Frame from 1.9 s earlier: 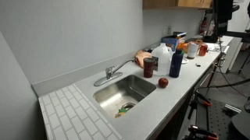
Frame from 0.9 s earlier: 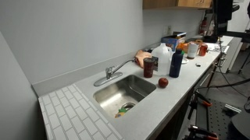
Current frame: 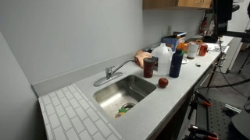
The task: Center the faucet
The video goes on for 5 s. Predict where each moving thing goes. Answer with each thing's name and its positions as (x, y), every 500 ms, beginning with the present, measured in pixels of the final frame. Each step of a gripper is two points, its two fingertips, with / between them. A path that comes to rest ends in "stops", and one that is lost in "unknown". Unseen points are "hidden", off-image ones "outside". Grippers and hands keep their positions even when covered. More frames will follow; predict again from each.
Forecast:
gripper: (218, 24)/(220, 34) (201, 28)/(201, 37) (165, 35)/(161, 43) (159, 37)/(153, 45) (157, 37)/(150, 45) (143, 40)/(133, 45) (131, 45)/(120, 48) (131, 49)/(120, 52) (131, 49)/(120, 53) (132, 52)/(123, 56) (133, 52)/(124, 57)

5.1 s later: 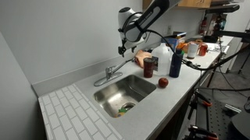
chrome faucet spout: (123, 65) (123, 65) (123, 65) (123, 66) (123, 68) (122, 70) (121, 71) stops
gripper: (132, 52)/(123, 56) (134, 57)/(126, 62) (135, 58)/(127, 63) (134, 59)/(127, 63) (135, 61)/(128, 65) (135, 63)/(129, 68) (134, 65)/(128, 70) (133, 66)/(127, 71) (133, 66)/(127, 71) (132, 64)/(126, 70) (134, 54)/(127, 60)

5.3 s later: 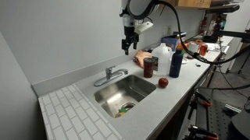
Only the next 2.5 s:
gripper: (135, 49)/(127, 54) (134, 40)/(125, 45) (134, 38)/(125, 41) (137, 38)/(128, 42) stops

